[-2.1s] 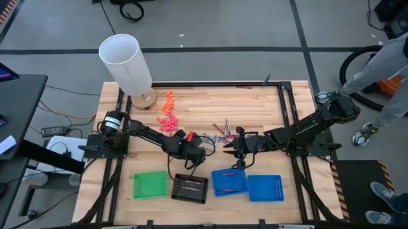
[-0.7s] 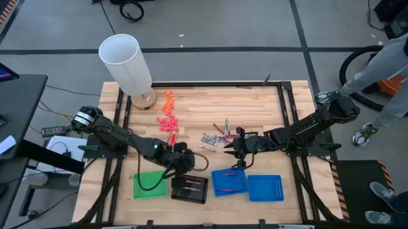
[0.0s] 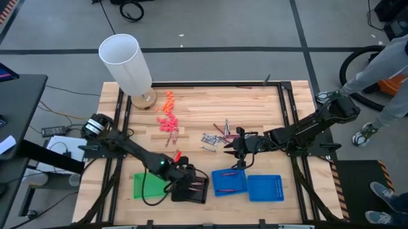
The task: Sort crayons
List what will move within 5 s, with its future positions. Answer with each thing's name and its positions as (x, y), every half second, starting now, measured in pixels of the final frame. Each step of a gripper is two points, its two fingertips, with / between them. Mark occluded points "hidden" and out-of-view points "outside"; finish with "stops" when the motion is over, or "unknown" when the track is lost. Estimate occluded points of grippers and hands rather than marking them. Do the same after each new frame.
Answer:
robot's left gripper: (190, 182)/(189, 184) (199, 167)/(199, 172) (207, 152)/(207, 157) (208, 146)/(208, 150) (207, 150)/(206, 153) (206, 151)/(206, 151) (200, 148)/(200, 148) (175, 160)/(175, 161) (155, 175)/(155, 175) (149, 185)/(149, 186) (150, 184)/(151, 188)
robot's right gripper: (224, 152)/(224, 147) (224, 152)/(224, 147) (225, 153)/(225, 148) (225, 153)/(225, 148) (225, 153)/(225, 148) (225, 153)/(225, 148) (225, 153)/(225, 148) (225, 154)/(226, 149) (225, 160)/(226, 156) stops

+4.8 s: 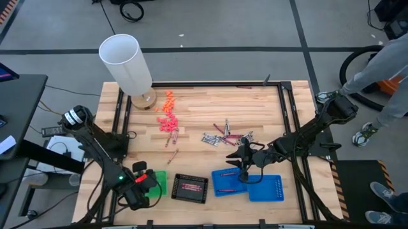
pink crayon: (173, 156) (173, 156) (173, 156) hidden hidden hidden hidden hidden hidden hidden (194, 183)
robot's left gripper: (151, 186)/(151, 187) (153, 181)/(154, 186) (165, 166)/(165, 170) (172, 155)/(174, 158) (174, 150)/(176, 154) (175, 149)/(177, 153) (174, 153)/(175, 155) (177, 155)/(177, 155) (194, 175)/(193, 175) (194, 187)/(193, 188) (200, 172)/(199, 178)

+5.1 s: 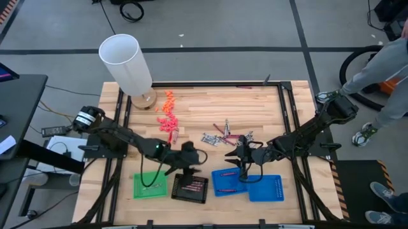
pink crayon: (168, 139) hidden hidden hidden hidden hidden hidden hidden hidden (188, 191) (189, 195)
robot's left gripper: (201, 164)/(201, 171) (185, 144)/(187, 149) (168, 135)/(171, 140) (167, 136)/(170, 140) (165, 139)/(168, 143) (165, 143)/(166, 144) (176, 156)/(176, 156) (186, 175)/(186, 176) (190, 184)/(190, 184) (190, 176)/(189, 183) (188, 143)/(191, 148)

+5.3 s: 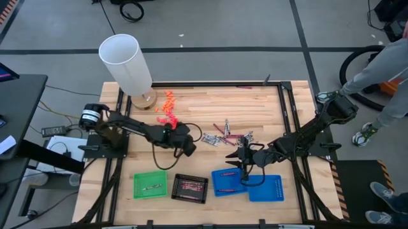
robot's left gripper: (184, 136)/(188, 140) (181, 136)/(185, 140) (183, 140)/(184, 142) (186, 143)/(186, 144) (192, 175)/(192, 175) (189, 186)/(189, 187) (188, 187)/(187, 188) (188, 184)/(187, 188) (195, 167)/(195, 172) (198, 151)/(199, 156) (198, 148)/(198, 153)

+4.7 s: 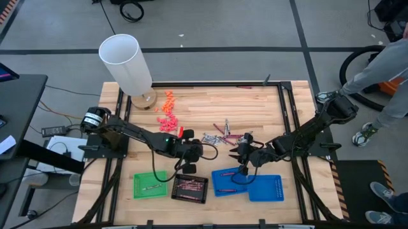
robot's left gripper: (198, 150)/(199, 154) (199, 145)/(199, 150) (199, 140)/(199, 144) (203, 139)/(204, 144) (203, 139)/(204, 144) (202, 139)/(202, 144) (202, 139)/(202, 144) (208, 153)/(208, 158) (203, 165)/(202, 170) (196, 173)/(194, 179) (196, 173)/(194, 179)
robot's right gripper: (229, 155)/(230, 151) (229, 152)/(230, 148) (233, 138)/(234, 134) (236, 129)/(238, 125) (248, 132)/(251, 129) (254, 144)/(255, 140) (255, 150)/(254, 145) (254, 148)/(253, 143) (253, 149)/(252, 144) (254, 150)/(253, 146) (254, 151)/(254, 150)

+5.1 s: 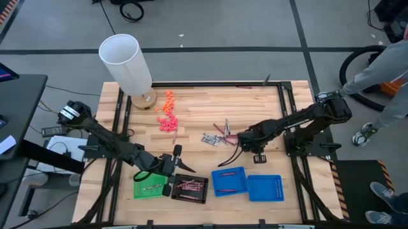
gray crayon: hidden hidden (249, 140) (249, 140) (249, 140) hidden hidden hidden hidden (258, 139) (266, 135)
robot's right gripper: (254, 151)/(254, 149) (260, 159)/(260, 157) (269, 179)/(269, 177) (270, 185)/(270, 182) (263, 172)/(264, 167) (253, 153)/(255, 149) (247, 141)/(252, 137) (250, 139)/(254, 134) (251, 140)/(255, 135) (253, 140)/(256, 135) (255, 139)/(257, 135)

